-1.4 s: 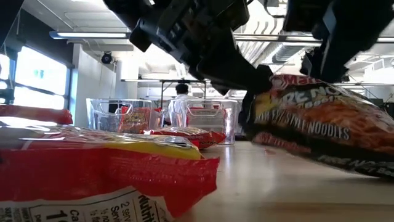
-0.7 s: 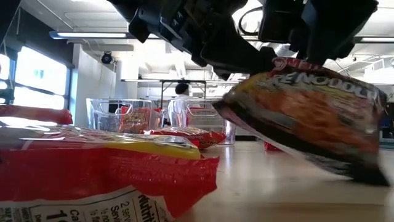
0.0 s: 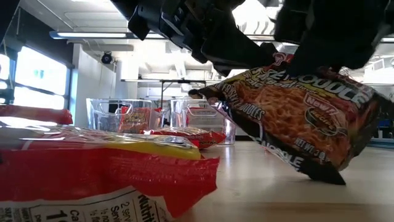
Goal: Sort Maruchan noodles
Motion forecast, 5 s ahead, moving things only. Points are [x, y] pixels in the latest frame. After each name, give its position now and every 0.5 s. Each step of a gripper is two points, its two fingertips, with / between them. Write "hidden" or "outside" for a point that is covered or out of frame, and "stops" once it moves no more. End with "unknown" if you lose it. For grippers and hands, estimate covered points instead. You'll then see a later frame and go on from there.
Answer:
black Fire Noodle packet: [300, 115] [289, 98] [277, 80] [262, 60] [274, 59] [281, 98] [283, 116] [285, 122] stops
robot's left gripper: [273, 66]/[273, 66] [274, 62]/[274, 62] [259, 45]/[259, 41] outside [174, 27]/[174, 27] [176, 48]/[176, 48] [176, 51]/[176, 51] stops
robot's right gripper: [288, 73]/[279, 103] [297, 67]/[289, 95] [287, 73]/[284, 89] [257, 38]/[254, 50] [276, 47]/[274, 49] [283, 95]/[281, 95] [279, 114]/[277, 114] [285, 119]/[282, 118] [283, 117]/[280, 114] [275, 101]/[274, 100] [289, 127]/[289, 127]

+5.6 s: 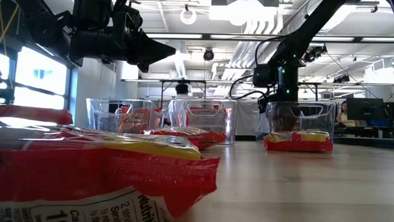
orange Saucy Noods packet: [30, 117] [30, 117] [30, 117] [30, 117] [30, 117] [30, 117] [34, 118] [69, 114] [135, 94] [185, 92] [198, 114]
red and yellow beef ramen packet: [92, 176] [92, 176] [92, 176] [92, 176] [92, 176] [92, 176] [92, 176] [92, 176] [95, 176] [103, 173] [102, 173]
red-orange noodle packet: [185, 138] [185, 138] [185, 138] [185, 138] [185, 138] [185, 138] [185, 138] [188, 139] [196, 139] hidden hidden
robot's left gripper: [176, 52]/[176, 52] [176, 54]/[176, 54] [176, 56]/[176, 56] [175, 61]/[175, 61] [128, 93]/[128, 93] [51, 99]/[46, 100] [37, 115]/[33, 119] [66, 113]/[66, 113] [165, 69]/[165, 69] [209, 57]/[209, 57] [212, 67]/[213, 67]
robot's right gripper: [287, 135]/[287, 135] [283, 132]/[283, 132] [272, 97]/[272, 97] [252, 61]/[252, 61] [255, 52]/[255, 52] [256, 53]/[256, 53] [258, 51]/[258, 51] [258, 49]/[258, 49] [260, 53]/[260, 53] [262, 67]/[262, 84] [260, 84]/[272, 117]

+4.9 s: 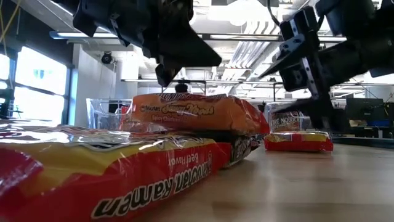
orange Saucy Noods packet: [198, 114] [197, 114] [198, 113] [206, 115] [216, 105] [219, 68] [215, 22] [212, 5] [212, 2] [214, 1] [222, 6]
red and yellow beef ramen packet: [102, 173] [102, 173] [102, 173] [102, 173] [97, 174] [94, 175] stops
robot's left gripper: [220, 63]/[220, 63] [162, 89]/[162, 80] [173, 114]/[177, 98] [192, 118]/[194, 102] [201, 94]/[201, 93] [206, 36]/[206, 36] outside outside outside outside outside
robot's right gripper: [259, 77]/[270, 110] [248, 95]/[257, 130] [245, 92]/[250, 126] [243, 92]/[245, 123] [261, 81]/[260, 108] [278, 55]/[279, 78] [243, 23]/[245, 44] outside/[231, 13] outside/[218, 4] outside/[210, 7] outside/[217, 5]

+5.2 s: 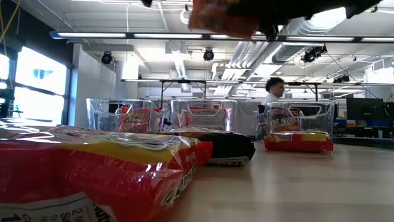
orange Saucy Noods packet: [225, 9] [207, 39] [200, 37] [199, 35] [200, 34] [173, 40] [134, 69] [138, 99] [135, 118] stops
robot's left gripper: outside outside [195, 8]/[191, 1] [209, 29]/[207, 18] [210, 33]/[209, 28] [188, 36]/[185, 33] [142, 69]/[140, 69] [145, 95]/[143, 95] [143, 114]/[141, 114] [142, 116]/[140, 118] [140, 115]/[138, 117]
robot's right gripper: [228, 12]/[229, 19] [212, 48]/[213, 52] [206, 46]/[207, 51] [205, 42]/[206, 47] [206, 42]/[206, 48] [210, 44]/[213, 51] [220, 54]/[221, 55] [220, 60]/[220, 60] stops

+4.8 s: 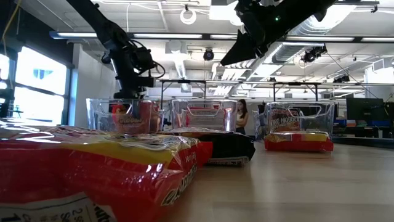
robot's left gripper: [141, 116]/[139, 118] [139, 113]/[137, 115] [137, 114]/[134, 116] [141, 110]/[140, 112] [137, 113]/[136, 113] [138, 110]/[136, 112] [138, 108]/[136, 112] [137, 104]/[135, 108] [136, 103]/[135, 108] [145, 85]/[146, 87] [160, 64]/[160, 64]
robot's right gripper: [221, 63]/[221, 63] [221, 63]/[221, 63] [221, 63]/[221, 63] [221, 63]/[221, 63] [220, 63]/[221, 63] [221, 63]/[221, 63] [221, 64]/[221, 64] [221, 64]/[221, 64] [221, 64]/[221, 64] [222, 65]/[222, 65] [216, 79]/[216, 79]

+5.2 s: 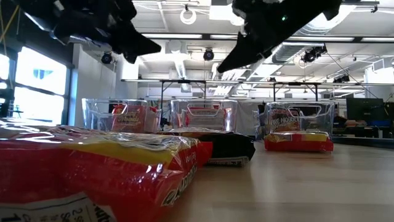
red and yellow ramen packet: hidden hidden hidden hidden hidden hidden hidden [383, 115] [379, 115] [373, 115] [367, 115]
orange ramen packet: hidden hidden hidden hidden hidden hidden hidden [378, 153] [375, 153] [370, 154] [364, 154]
robot's left gripper: [161, 50]/[161, 49] [156, 41]/[155, 41] [180, 38]/[180, 37] [184, 39]/[184, 39] [183, 38]/[183, 38] [183, 38]/[183, 38] [188, 43]/[188, 43] [215, 62]/[212, 51] [277, 50]/[277, 25] [297, 65]/[302, 34] [319, 88]/[324, 69]
robot's right gripper: [218, 70]/[218, 70] [215, 68]/[215, 68] outside outside outside outside [372, 83]/[372, 83] [342, 45]/[341, 48] outside outside outside

